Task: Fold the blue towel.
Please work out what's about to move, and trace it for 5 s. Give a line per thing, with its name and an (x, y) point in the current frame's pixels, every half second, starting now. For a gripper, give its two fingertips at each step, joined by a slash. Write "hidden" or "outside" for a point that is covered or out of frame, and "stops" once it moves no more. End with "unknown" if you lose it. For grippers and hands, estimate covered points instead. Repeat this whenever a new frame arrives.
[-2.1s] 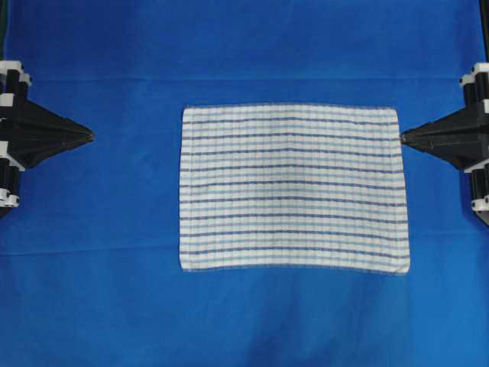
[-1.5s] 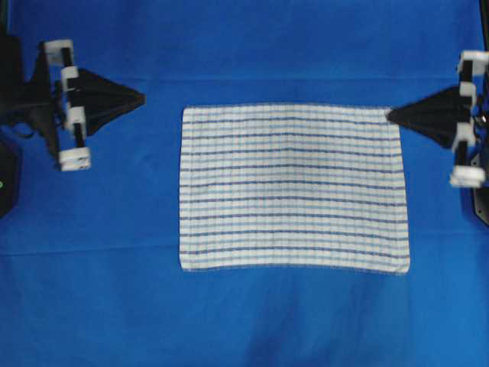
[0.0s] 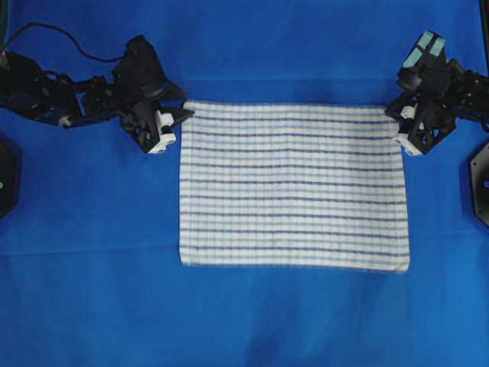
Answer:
blue-striped white towel: (293, 187) (293, 185) (292, 194) (292, 206) (292, 218) (292, 223) (291, 226) stops
robot's left gripper: (187, 96)/(194, 114) (191, 108)/(192, 112) (194, 104)/(195, 108) (199, 144)/(200, 148) (190, 212)/(189, 217) (181, 252)/(180, 257) (192, 241)/(186, 263) (193, 209)/(185, 249) (193, 185)/(188, 225) (188, 169)/(188, 204) (184, 185)/(184, 193)
robot's right gripper: (388, 117)/(395, 105) (388, 115)/(395, 104) (397, 104)/(404, 92) (392, 138)/(398, 125) (395, 207)/(396, 193) (405, 240)/(403, 225) (401, 243)/(400, 228) (396, 245)/(391, 201) (391, 217)/(393, 175) (387, 206)/(395, 168) (392, 194)/(394, 182)

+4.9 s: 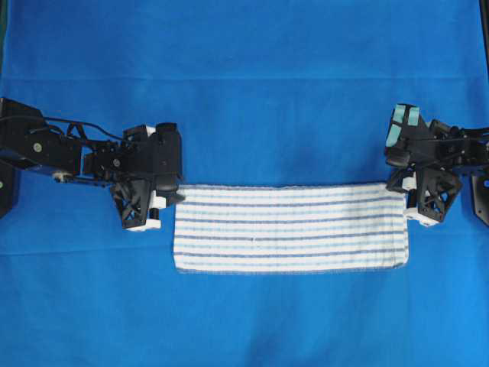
blue-striped white towel: (290, 229) (290, 226) (292, 213) (296, 198) (305, 168) (313, 146) (321, 130) (333, 131) (342, 142) (317, 151) (310, 152)
robot's left gripper: (186, 179)/(186, 196) (184, 185)/(184, 190) (188, 180)/(187, 186) (198, 190)/(197, 196) (241, 221)/(240, 227) (287, 236)/(285, 242) (316, 240)/(314, 246) (344, 245)/(343, 251) (344, 257)/(343, 263) (300, 254)/(298, 260) (296, 252)/(293, 263)
robot's right gripper: (391, 193)/(393, 181) (391, 192)/(394, 180) (399, 184)/(400, 171) (396, 175)/(397, 161) (376, 93)/(382, 80) (356, 32)/(364, 21) (338, 16)/(346, 4) (356, 16)/(364, 4) (340, 30)/(347, 18) (290, 38)/(296, 26) (285, 41)/(291, 29)

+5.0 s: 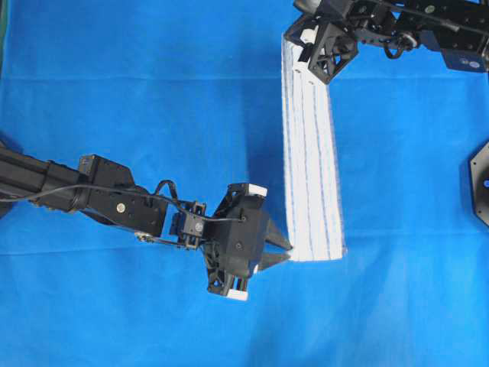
blue-striped white towel: (311, 152) (295, 152) (294, 150) (294, 150) (294, 150) (294, 150) (294, 150) (294, 149) (294, 148) (296, 143) (296, 160)
robot's left gripper: (296, 253)/(294, 262) (278, 234)/(268, 277) (256, 191)/(248, 241) (249, 144)/(248, 192) (255, 117)/(258, 162) (251, 44)/(266, 82) (253, 30)/(270, 63) (261, 41)/(269, 56) (266, 49)/(267, 52) (273, 34)/(274, 37) (271, 77)/(272, 80)
robot's right gripper: (285, 41)/(291, 29) (281, 49)/(301, 11) (333, 76)/(352, 34) (363, 137)/(372, 92) (350, 114)/(364, 71) (319, 63)/(339, 29) (312, 60)/(332, 29) (319, 54)/(327, 40) (321, 55)/(328, 43) (329, 44)/(337, 31) (335, 85)/(341, 71)

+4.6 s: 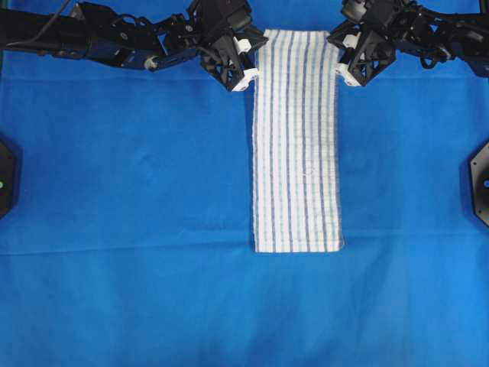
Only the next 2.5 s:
blue-striped white towel: (296, 142) (296, 163) (296, 183) (295, 196) stops
robot's left gripper: (273, 34)/(275, 37) (271, 91)/(272, 95) (264, 188)/(264, 192) (259, 227)/(258, 231) (259, 227)/(258, 233) (256, 211)/(253, 246)
robot's right gripper: (329, 43)/(337, 31) (337, 97)/(343, 83) (343, 182)/(345, 167) (343, 219)/(344, 203) (341, 226)/(341, 210) (337, 244)/(334, 199)

